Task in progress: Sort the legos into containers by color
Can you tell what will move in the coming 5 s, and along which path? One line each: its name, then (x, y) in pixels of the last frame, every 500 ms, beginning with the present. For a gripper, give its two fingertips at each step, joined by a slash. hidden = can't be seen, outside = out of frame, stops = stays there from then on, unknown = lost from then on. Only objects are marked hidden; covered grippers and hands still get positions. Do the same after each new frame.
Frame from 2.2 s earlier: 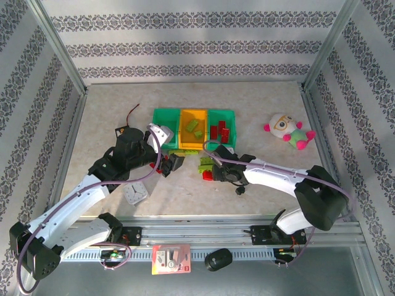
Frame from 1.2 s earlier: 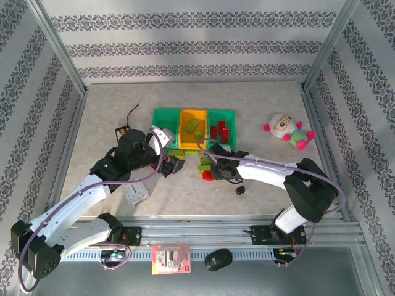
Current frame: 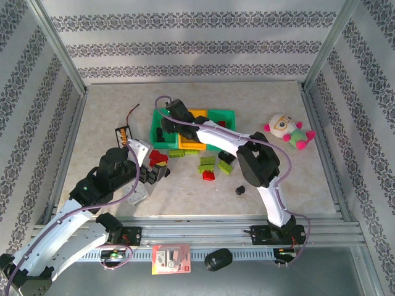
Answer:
small black lego brick: (240, 191) (240, 191) (240, 191) (240, 191) hidden hidden hidden hidden (169, 125) stops
robot's left gripper: (144, 149)/(164, 163) (152, 152)/(170, 167) (177, 155)/(190, 173) (181, 156)/(193, 174) (181, 155)/(193, 174) (173, 153)/(187, 172) (159, 151)/(178, 166) (155, 153)/(174, 166) (161, 155)/(178, 172) (165, 157)/(180, 175) (164, 156)/(180, 174)
robot's right gripper: (166, 122)/(172, 121) (173, 124)/(187, 121) (221, 159)/(240, 157) (228, 186)/(246, 185) (232, 191)/(240, 190) (212, 168)/(217, 167) (170, 127)/(176, 126) (161, 125)/(174, 121) (187, 146)/(206, 143) (205, 174)/(221, 175) (206, 177)/(219, 178)

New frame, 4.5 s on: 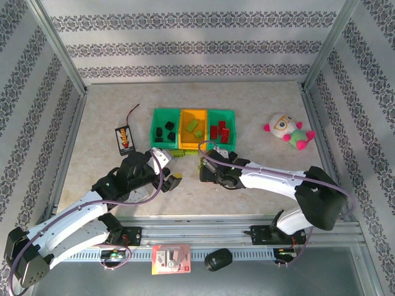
robot's left gripper: (165, 157)/(180, 175) (164, 156)/(180, 174) (164, 156)/(180, 174) (165, 156)/(181, 174) (162, 151)/(180, 166) (169, 150)/(185, 167) (160, 147)/(181, 158) (154, 160)/(175, 161) (156, 173)/(172, 166) (160, 174)/(167, 169) (158, 169)/(164, 165)
robot's right gripper: (205, 174)/(221, 175) (206, 177)/(219, 178) (208, 177)/(219, 177) (209, 166)/(219, 166) (214, 132)/(225, 133) (218, 124)/(230, 125) (212, 124)/(231, 122) (214, 149)/(232, 145) stops

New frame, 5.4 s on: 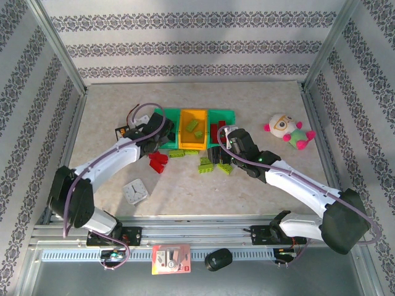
robot's left gripper: (152, 141)/(159, 137) (156, 130)/(165, 127) (148, 124)/(171, 121) (153, 141)/(172, 154) (156, 151)/(171, 168) (163, 154)/(177, 172) (169, 154)/(184, 171) (168, 154)/(183, 171) (176, 157)/(190, 175) (180, 158)/(193, 177) (181, 158)/(193, 177)
robot's right gripper: (211, 151)/(229, 147) (211, 151)/(229, 148) (206, 165)/(224, 161) (199, 172)/(218, 170) (197, 170)/(212, 169) (196, 162)/(208, 161) (188, 123)/(201, 123) (187, 118)/(202, 116) (200, 129)/(218, 127) (217, 166)/(235, 164) (216, 171)/(230, 169)

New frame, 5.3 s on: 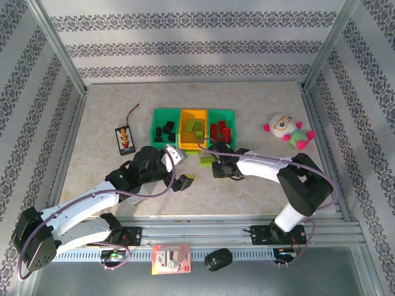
lime green lego brick: (207, 161) (205, 161) (204, 161) (202, 162) (202, 162) hidden hidden hidden hidden hidden (196, 126)
robot's left gripper: (181, 158)/(193, 176) (177, 159)/(190, 177) (174, 158)/(188, 176) (173, 158)/(188, 176) (173, 159)/(187, 177) (173, 160)/(187, 179) (172, 159)/(186, 178) (171, 159)/(185, 177) (170, 158)/(185, 177) (170, 158)/(184, 176) (166, 158)/(183, 173)
robot's right gripper: (217, 172)/(226, 170) (208, 162)/(214, 161) (193, 129)/(200, 128) (189, 125)/(201, 124) (191, 141)/(211, 138) (194, 160)/(214, 158) (196, 162)/(210, 161) (193, 151)/(207, 150) (191, 124)/(204, 123) (189, 120)/(204, 119) (193, 120)/(211, 119)

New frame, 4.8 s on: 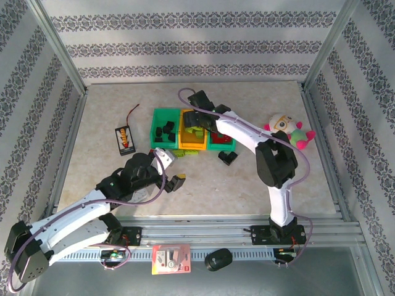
robot's left gripper: (168, 158)/(184, 175) (157, 157)/(177, 167) (144, 164)/(163, 164) (149, 169)/(162, 167) (152, 168)/(157, 167) (150, 164)/(154, 163) (170, 148)/(173, 148) (210, 129)/(213, 130) (214, 125)/(229, 128) (201, 131)/(218, 143) (190, 150)/(204, 167)
robot's right gripper: (189, 120)/(206, 118) (205, 136)/(223, 134) (203, 147)/(221, 143) (203, 146)/(221, 143) (203, 146)/(221, 143) (203, 146)/(221, 144) (216, 143)/(235, 141) (233, 149)/(252, 148) (237, 151)/(256, 151) (234, 157)/(253, 160) (230, 159)/(245, 163)

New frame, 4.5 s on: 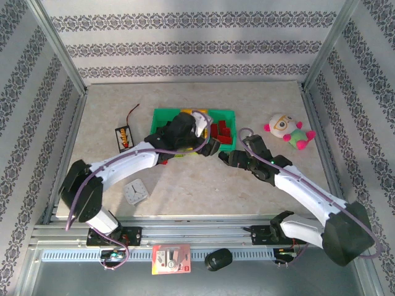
small black lego brick: (228, 160) hidden hidden hidden hidden hidden hidden hidden hidden hidden (166, 134)
robot's left gripper: (201, 131)/(218, 143) (190, 150)/(204, 167) (188, 152)/(202, 169) (188, 152)/(202, 169) (186, 154)/(200, 171) (181, 157)/(195, 174) (162, 155)/(179, 171) (152, 153)/(172, 166) (161, 155)/(179, 170) (181, 158)/(195, 175) (183, 156)/(198, 174)
robot's right gripper: (234, 157)/(253, 160) (230, 159)/(246, 163) (229, 165)/(242, 168) (223, 163)/(238, 165) (215, 169)/(227, 169) (218, 167)/(224, 167) (192, 146)/(198, 145) (167, 126)/(173, 125) (170, 129)/(186, 126) (223, 146)/(239, 149) (231, 154)/(244, 158)

